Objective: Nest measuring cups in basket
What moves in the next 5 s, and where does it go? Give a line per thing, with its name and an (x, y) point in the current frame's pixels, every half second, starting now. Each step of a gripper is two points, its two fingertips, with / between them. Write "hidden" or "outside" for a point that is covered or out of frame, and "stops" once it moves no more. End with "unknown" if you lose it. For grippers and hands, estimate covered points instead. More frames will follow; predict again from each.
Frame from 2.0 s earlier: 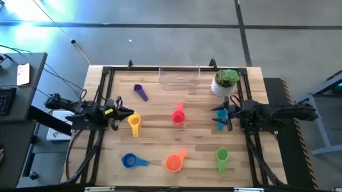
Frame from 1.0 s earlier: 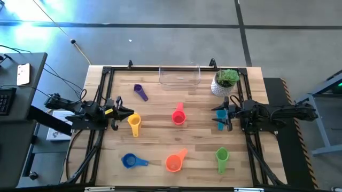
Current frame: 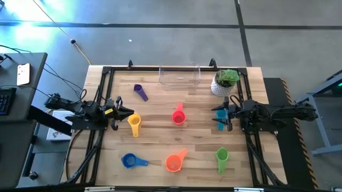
robot's left gripper: (134, 112)/(134, 113) (134, 112)/(134, 113) (134, 112)/(134, 113) (134, 111)/(134, 112) (133, 106)/(133, 107) (133, 106)/(133, 106) (130, 101)/(130, 101) (125, 95)/(125, 96) (130, 95)/(130, 96) (135, 100)/(135, 101) (137, 101)/(137, 102)
robot's right gripper: (212, 119)/(211, 111) (212, 119)/(211, 111) (212, 119)/(211, 111) (212, 119)/(211, 111) (212, 113)/(211, 106) (226, 93)/(224, 87) (237, 79)/(237, 72) (204, 86)/(208, 78) (184, 101)/(186, 92) (176, 115)/(175, 106) (173, 121)/(170, 112)

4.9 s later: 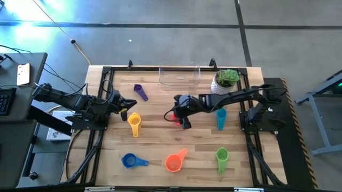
red measuring cup: (178, 115) (178, 115) (178, 115) (178, 115) (178, 115) (176, 114) (176, 114) (176, 114) (176, 121) (176, 140) (176, 158)
robot's right gripper: (172, 120)/(170, 112) (173, 117)/(171, 109) (175, 117)/(172, 109) (176, 118)/(173, 110) (174, 116)/(172, 110) (173, 112)/(173, 111) (173, 112)/(173, 110) (175, 110)/(175, 110) (173, 117)/(173, 117) (174, 143)/(174, 143) (174, 154)/(174, 154)

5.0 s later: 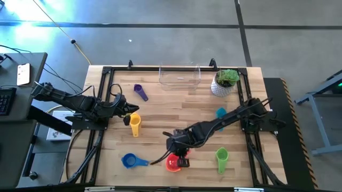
robot's left gripper: (139, 107)/(139, 108) (139, 107)/(139, 108) (139, 109)/(140, 110) (139, 109)/(140, 110) (139, 114)/(140, 115) (139, 114)/(139, 118) (141, 122)/(140, 124) (145, 124)/(144, 127) (139, 135)/(139, 138) (133, 146)/(133, 150) (129, 154)/(129, 157)
robot's right gripper: (174, 154)/(174, 154) (172, 156)/(172, 156) (173, 156)/(173, 156) (172, 156)/(172, 152) (167, 141)/(168, 137) (165, 130)/(165, 126) (163, 118)/(165, 115) (165, 112)/(166, 108) (171, 114)/(172, 110) (172, 115)/(173, 111) (173, 116)/(173, 113)

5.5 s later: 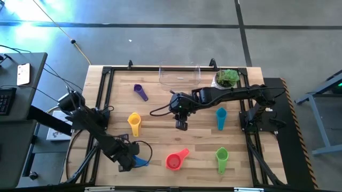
dark blue measuring cup: (134, 161) (134, 161) (146, 160) (163, 153) (173, 152) (176, 156) (175, 157) (175, 158) (175, 159) (176, 160) (177, 161)
robot's left gripper: (129, 153)/(129, 156) (130, 155)/(130, 156) (139, 157)/(139, 157) (157, 151)/(157, 151) (170, 153)/(170, 153) (171, 159)/(171, 159) (169, 158)/(169, 158) (168, 159)/(169, 160) (167, 160)/(169, 160) (168, 159)/(170, 160) (170, 157)/(171, 158)
robot's right gripper: (174, 118)/(174, 114) (175, 119)/(175, 115) (177, 115)/(177, 111) (183, 90)/(185, 87) (192, 81)/(195, 79) stops

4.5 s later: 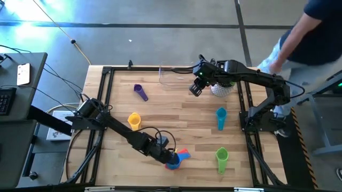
robot's left gripper: (168, 159)/(170, 160) (170, 157)/(171, 158) (170, 157)/(172, 158) (171, 156)/(172, 157) (171, 153)/(173, 153) (164, 140)/(165, 142) (147, 126)/(148, 128) (134, 121)/(134, 123) (130, 124)/(131, 126) stops
robot's right gripper: (195, 82)/(197, 80) (195, 83)/(197, 80) (194, 84)/(197, 81) (195, 84)/(197, 81) (195, 84)/(197, 81) (201, 96)/(203, 93) (202, 122)/(205, 120) (193, 152)/(197, 151) (184, 166)/(187, 164) (188, 164)/(192, 163) (187, 156)/(191, 155)

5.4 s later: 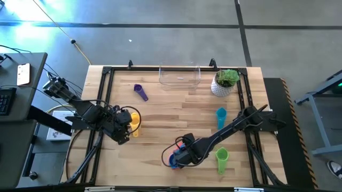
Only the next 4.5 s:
robot's left gripper: (130, 125)/(131, 127) (144, 136)/(144, 138) (153, 140)/(153, 142) (160, 144)/(160, 146) (152, 139)/(152, 141) (147, 130)/(147, 132) (148, 124)/(149, 126) (149, 120)/(150, 122) (150, 116)/(151, 117) (150, 112)/(151, 114)
robot's right gripper: (186, 151)/(189, 150) (186, 152)/(190, 151) (183, 154)/(187, 153) (182, 152)/(186, 152) (191, 152)/(195, 151) (209, 154)/(213, 152) (220, 148)/(223, 146) (220, 151)/(223, 150) (216, 154)/(219, 153) (215, 157)/(218, 156)

